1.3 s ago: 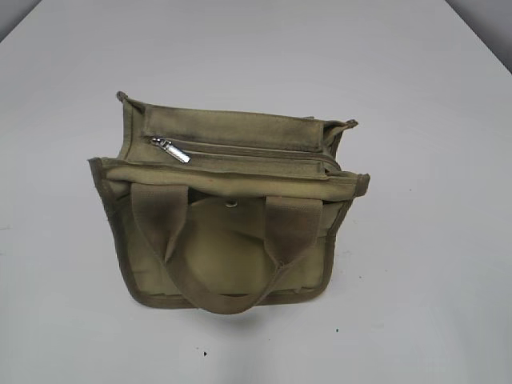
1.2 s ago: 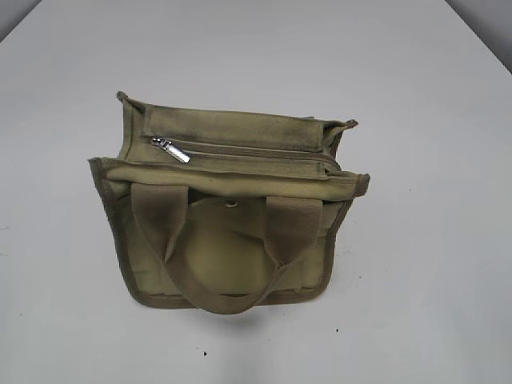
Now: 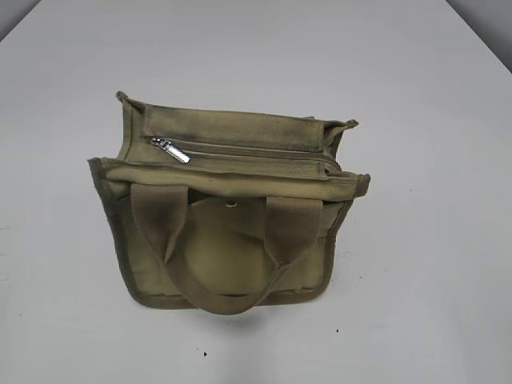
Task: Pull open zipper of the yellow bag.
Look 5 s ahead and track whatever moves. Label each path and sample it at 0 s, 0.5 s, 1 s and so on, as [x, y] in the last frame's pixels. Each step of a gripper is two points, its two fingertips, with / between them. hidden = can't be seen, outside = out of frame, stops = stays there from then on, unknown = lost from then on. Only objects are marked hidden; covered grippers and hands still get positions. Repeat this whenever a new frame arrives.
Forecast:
robot's left gripper: outside outside [5, 83]/[32, 62] [128, 119]/[154, 100] [160, 119]/[176, 106] [168, 117]/[169, 116] [169, 107]/[170, 106] [171, 107]/[173, 106] [166, 108]/[167, 107] [161, 103]/[162, 102] [160, 103]/[161, 102]
robot's right gripper: outside outside [493, 183]/outside [336, 137]/[369, 96] [237, 121]/[258, 81] [178, 137]/[198, 101] [166, 154]/[179, 126] [183, 144]/[183, 143] [222, 158]/[222, 158] [351, 158]/[351, 158] [343, 154]/[344, 153]

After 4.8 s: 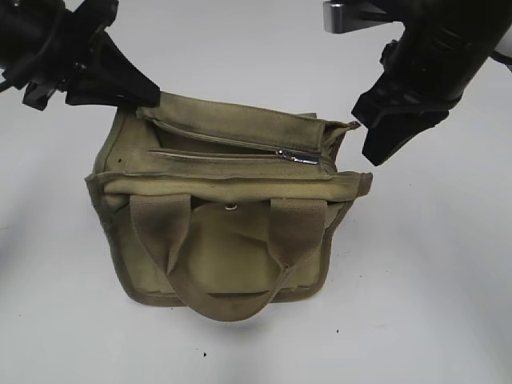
robot's left gripper: [160, 103]/[161, 102] [161, 103]/[162, 102] [163, 104]/[164, 103] [166, 106]/[167, 105] [168, 107]/[169, 106] [166, 105]/[168, 104] [112, 99]/[141, 81] outside outside stops
robot's right gripper: [371, 161]/[371, 160] [294, 149]/[299, 134] [291, 171]/[294, 155] [296, 188]/[296, 186] [330, 192]/[330, 192] [370, 187]/[370, 187] [378, 121]/[414, 105] outside outside stops

